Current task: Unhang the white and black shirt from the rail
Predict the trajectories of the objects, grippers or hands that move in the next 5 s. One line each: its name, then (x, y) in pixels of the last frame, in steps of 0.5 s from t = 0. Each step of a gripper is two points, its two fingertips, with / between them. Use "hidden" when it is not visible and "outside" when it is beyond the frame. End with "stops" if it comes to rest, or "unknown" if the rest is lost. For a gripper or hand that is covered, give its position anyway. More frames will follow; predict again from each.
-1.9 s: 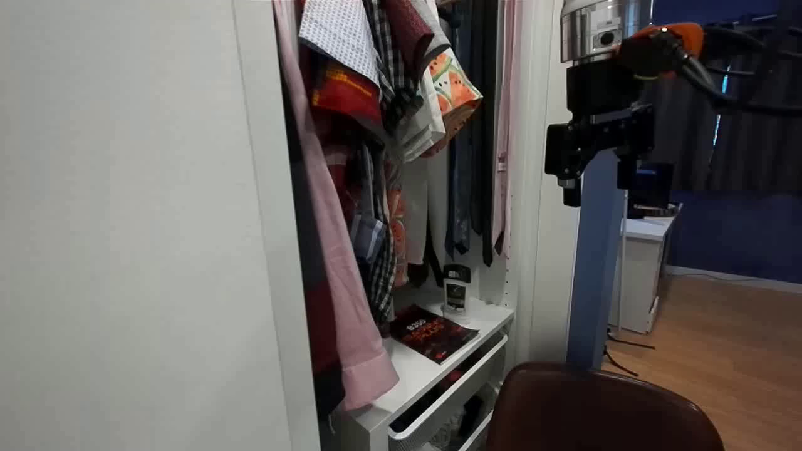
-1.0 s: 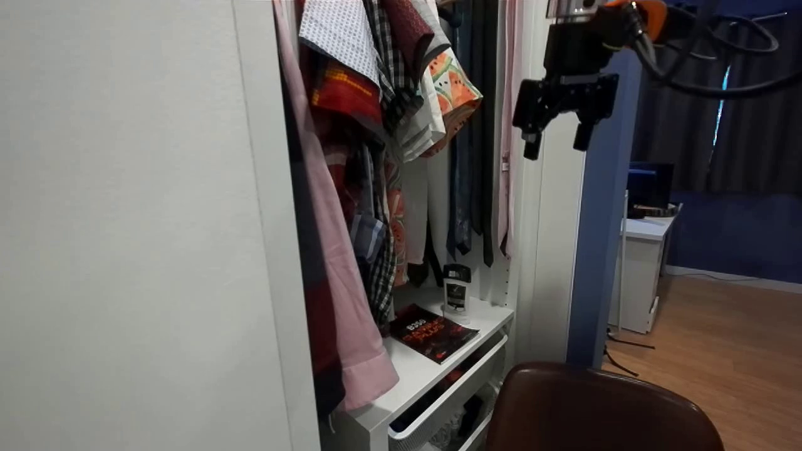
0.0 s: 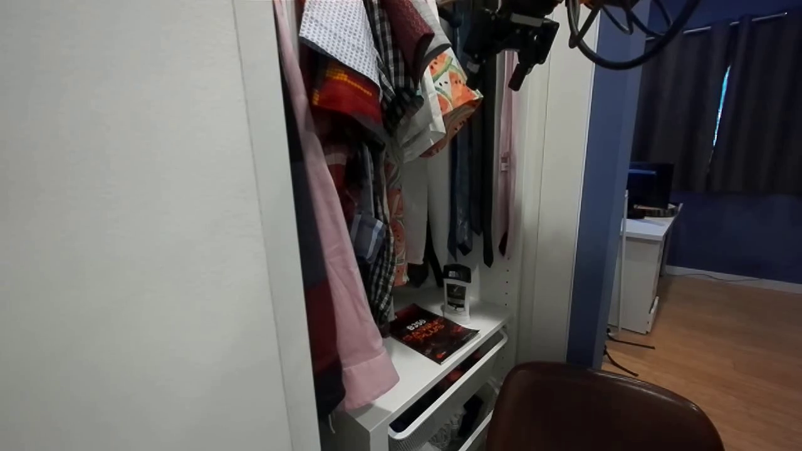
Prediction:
gripper: (511, 86)/(472, 86) (480, 48)/(449, 46) (452, 21)/(425, 17) outside outside outside outside (403, 0)/outside outside outside outside

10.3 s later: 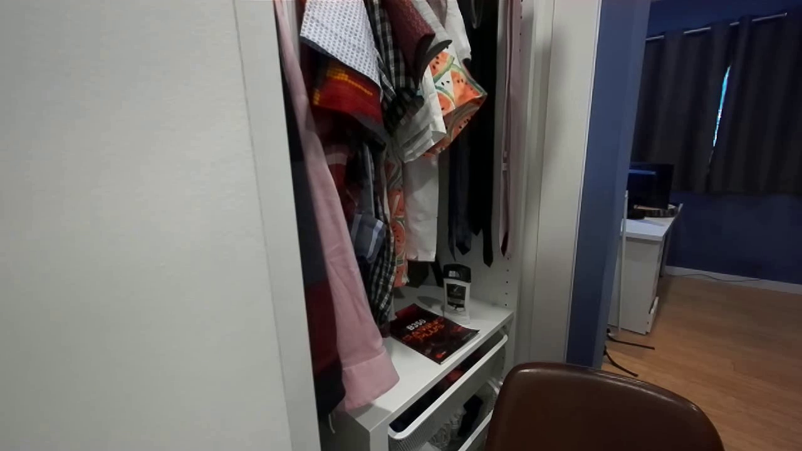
white and black polo shirt on wooden hanger: (426, 101) (424, 102) (421, 103) (421, 101) (421, 99) (422, 97) (425, 91) (431, 82) (440, 80) (449, 82) (459, 84)

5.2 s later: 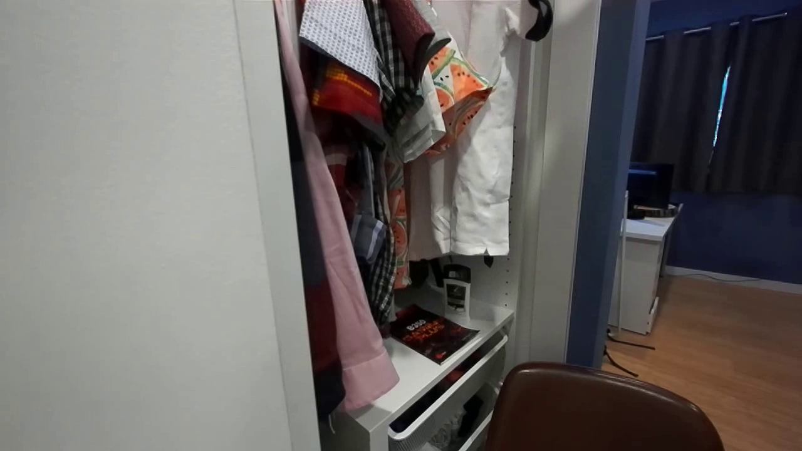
white and black polo shirt on wooden hanger: (462, 85) (489, 82) (520, 78) (535, 80) (534, 82) (541, 90) (563, 117) (595, 156) (606, 193) (614, 213) (617, 238)
gripper: outside outside outside outside outside outside outside outside outside (593, 3)/outside (588, 47)/(586, 39)

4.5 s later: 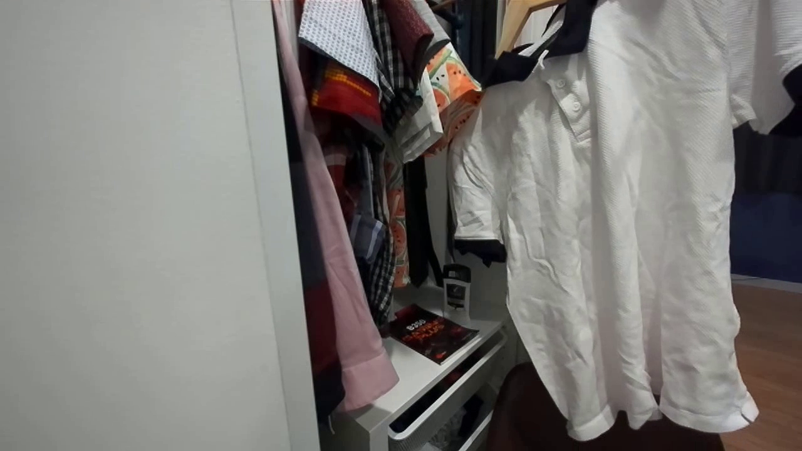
white and black polo shirt on wooden hanger: (614, 212) (616, 236) (626, 270) (637, 288) (638, 303) (643, 327) (650, 343) (652, 355) (650, 368) (634, 371) (619, 381)
gripper: (593, 2)/outside (588, 44)/(587, 36) (605, 95)/(603, 89) (621, 115)/(619, 109) (624, 118)/(621, 113) (618, 149)/(615, 146) (619, 172)/(616, 170) (620, 181)/(617, 179) (619, 198)/(617, 198) (604, 202)/(600, 202) (596, 219)/(592, 220)

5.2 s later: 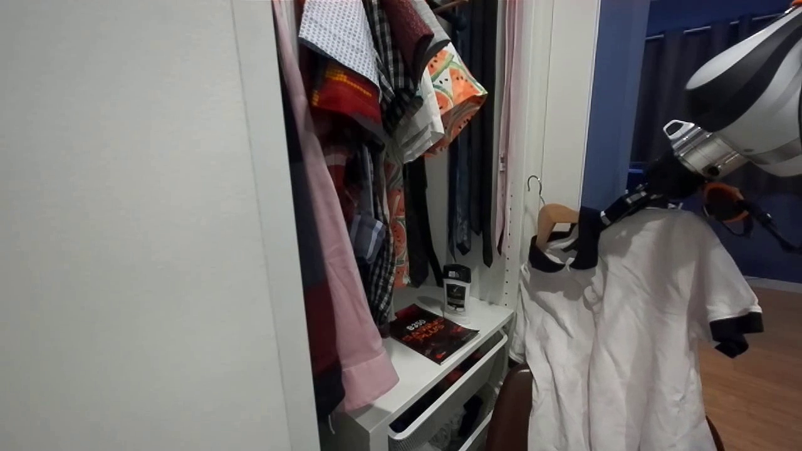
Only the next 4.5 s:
white and black polo shirt on wooden hanger: (615, 387) (614, 397) (612, 406) (608, 408) (604, 410) stops
gripper: (597, 227)/(594, 229) (601, 241)/(597, 243) (615, 246)/(603, 253) (626, 241)/(608, 253) (632, 239)/(613, 252) (631, 232)/(612, 245) (630, 217)/(614, 230) (637, 174)/(625, 183) (661, 147)/(648, 145) (692, 147)/(677, 142)

